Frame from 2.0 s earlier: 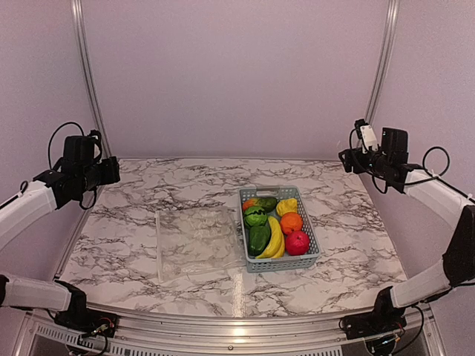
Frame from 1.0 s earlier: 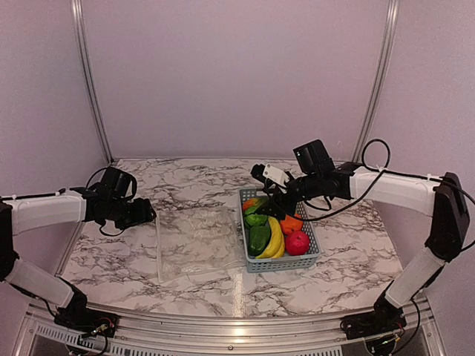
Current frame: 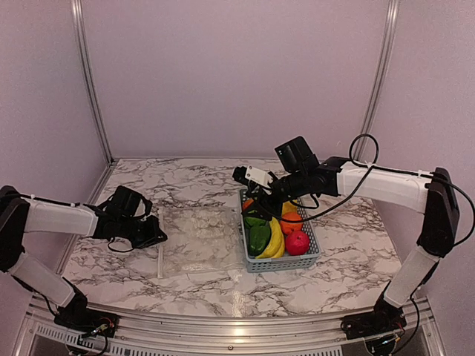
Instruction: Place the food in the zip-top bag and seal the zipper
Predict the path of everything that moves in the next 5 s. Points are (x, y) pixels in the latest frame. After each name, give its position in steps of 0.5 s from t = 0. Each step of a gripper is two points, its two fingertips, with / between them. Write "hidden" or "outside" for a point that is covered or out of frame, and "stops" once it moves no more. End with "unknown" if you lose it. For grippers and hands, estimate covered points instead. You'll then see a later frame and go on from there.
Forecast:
clear zip-top bag: (200, 240) (155, 175) (180, 204) (178, 209) (177, 210) (177, 211) (180, 205) (190, 192) (186, 192) (187, 193) (206, 178)
small striped toy watermelon: (255, 217) (255, 217) (255, 217) (255, 217) (255, 217) (255, 217) (255, 217) (255, 217) (255, 218) (255, 217) (238, 182)
robot's left gripper: (166, 238)/(167, 238) (137, 167)/(137, 167) (184, 217)/(192, 229) (178, 221)/(190, 240) (174, 226)/(181, 240) (180, 227)/(186, 240) (176, 223)/(176, 224) (178, 203)/(179, 203) (175, 205)/(175, 206) (178, 209)/(179, 209) (198, 188)/(198, 188)
robot's right gripper: (243, 214)/(247, 197) (249, 200)/(254, 186) (255, 188)/(261, 177) (274, 191)/(281, 180) (275, 193)/(282, 182) (275, 196)/(283, 185) (275, 198)/(282, 186) (267, 204)/(272, 193) (254, 224)/(260, 209) (256, 225)/(260, 214) (249, 182)/(249, 168)

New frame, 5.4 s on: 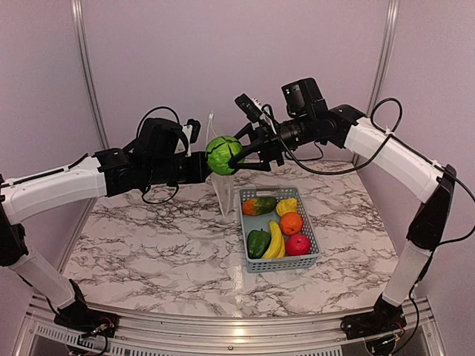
clear zip-top bag: (220, 168) (205, 182) (189, 196) (201, 183) (207, 184) (211, 188) (211, 199) (210, 210) (218, 206) (219, 205) (213, 190)
small striped toy watermelon: (225, 155) (220, 162) (216, 169) (221, 168) (220, 172) (218, 178) (231, 194) (248, 213) (293, 214) (291, 224) (290, 226)
robot's left gripper: (213, 168)/(213, 168) (207, 171)/(208, 171) (207, 172)/(207, 172) (204, 176)/(204, 176) (206, 186)/(206, 186) (205, 193)/(205, 193) (211, 190)/(211, 190) (211, 183)/(212, 183) (206, 192)/(206, 193) (209, 193)/(209, 193) (204, 191)/(204, 191)
robot's right gripper: (230, 164)/(226, 151) (223, 164)/(224, 153) (215, 176)/(220, 164) (222, 176)/(226, 166) (225, 180)/(223, 173) (220, 183)/(219, 180) (218, 193)/(223, 188) (210, 198)/(220, 185) (219, 191)/(227, 182) (213, 182)/(220, 177) (209, 180)/(209, 180)

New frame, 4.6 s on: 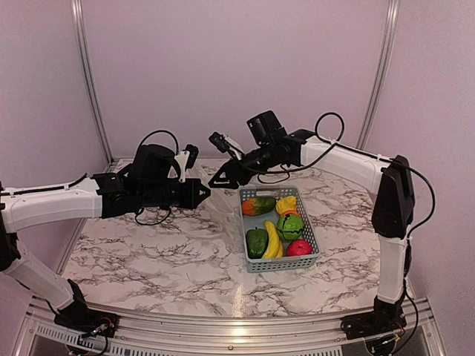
clear zip-top bag: (220, 205) (210, 185) (204, 177) (187, 171) (184, 174) (189, 181) (190, 186) (201, 191) (209, 183) (209, 184) (190, 204)
small striped toy watermelon: (290, 226) (290, 226) (290, 226) (290, 226) (294, 226) (299, 226) (293, 220) (257, 178) (226, 164) (216, 173) (210, 196)
robot's left gripper: (209, 193)/(209, 193) (191, 189)/(191, 189) (170, 174)/(170, 174) (171, 172)/(172, 172) (168, 174)/(169, 174) (173, 180)/(173, 180) (175, 184)/(175, 184) (188, 188)/(188, 188) (202, 178)/(202, 178) (198, 177)/(199, 177) (198, 176)/(199, 176)
robot's right gripper: (210, 185)/(215, 180) (214, 172)/(214, 172) (230, 170)/(231, 169) (250, 182)/(253, 174) (280, 222)/(284, 207) (287, 231)/(293, 211) (291, 232)/(297, 215) (253, 184)/(256, 166) (220, 168)/(221, 152) (211, 175)/(212, 161) (197, 202)/(202, 187)

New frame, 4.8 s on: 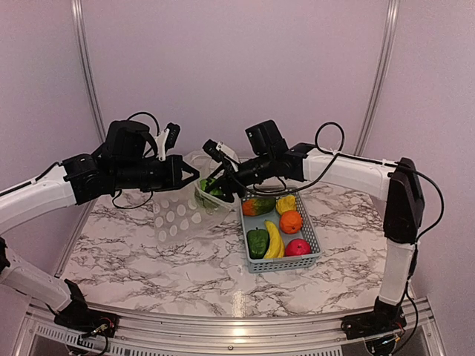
clear zip-top bag: (190, 201) (189, 210) (187, 205) (193, 199) (202, 197) (203, 199) (205, 186) (198, 179) (168, 180) (164, 182) (165, 191)
small striped toy watermelon: (211, 193) (208, 204) (209, 211) (219, 244) (211, 249) (227, 256) (236, 267) (234, 269) (231, 262) (224, 262) (220, 262)
robot's left gripper: (198, 175)/(198, 175) (196, 181)/(196, 181) (196, 186)/(196, 186) (196, 180)/(196, 180) (187, 191)/(187, 191) (188, 193)/(189, 193) (174, 179)/(175, 179) (167, 175)/(168, 175) (153, 169)/(153, 169) (144, 173)/(144, 173) (147, 181)/(147, 181)
robot's right gripper: (203, 196)/(208, 183) (196, 205)/(201, 184) (205, 180)/(211, 153) (232, 197)/(241, 182) (227, 220)/(234, 202) (216, 193)/(224, 184) (227, 191)/(227, 191) (239, 190)/(241, 189) (236, 249)/(234, 226) (230, 269)/(225, 242) (226, 272)/(222, 251)

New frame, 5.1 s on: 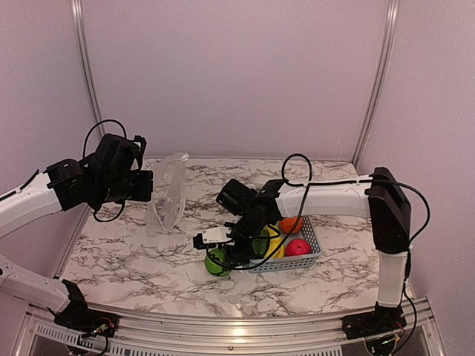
clear zip-top bag: (165, 194) (176, 199) (184, 194) (178, 200) (182, 202) (184, 199) (184, 199) (194, 192) stops
small striped toy watermelon: (219, 262) (201, 217) (187, 195) (187, 191) (176, 216) (174, 221) (174, 222) (184, 218) stops
robot's left gripper: (149, 183)/(150, 184) (164, 186)/(164, 186) (173, 182)/(173, 182) (178, 181)/(179, 181) (175, 180)/(176, 180) (173, 182)/(173, 182) (175, 182)/(176, 182) (171, 182)/(171, 182) (174, 177)/(175, 177) stops
robot's right gripper: (224, 269)/(221, 253) (207, 227)/(205, 207) (190, 203)/(195, 186) (188, 200)/(195, 184) (183, 204)/(197, 179) (213, 186)/(225, 169) (201, 194)/(202, 192) (225, 186)/(225, 186) (222, 189)/(228, 184) (248, 200)/(253, 192) (265, 210)/(269, 201)

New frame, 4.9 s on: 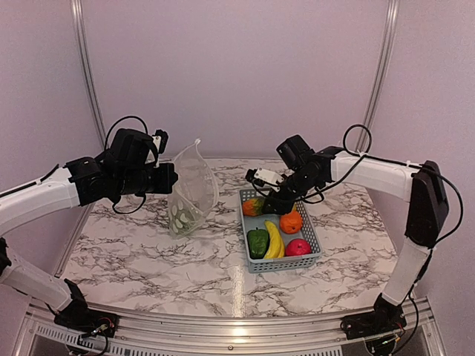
lumpy yellow toy fruit: (286, 205) (286, 205) (286, 205) (283, 194) (256, 161) (212, 174) (199, 181) (193, 209) (190, 218) (188, 220) (187, 220)
robot's right gripper: (264, 212)/(268, 203) (277, 204)/(282, 196) (287, 201)/(291, 195) (286, 197)/(290, 192) (262, 155)/(263, 150) (218, 168)/(219, 163) (208, 179)/(210, 174) (194, 175)/(201, 167) (241, 171)/(245, 159) (270, 195)/(276, 183) (281, 218)/(289, 198)

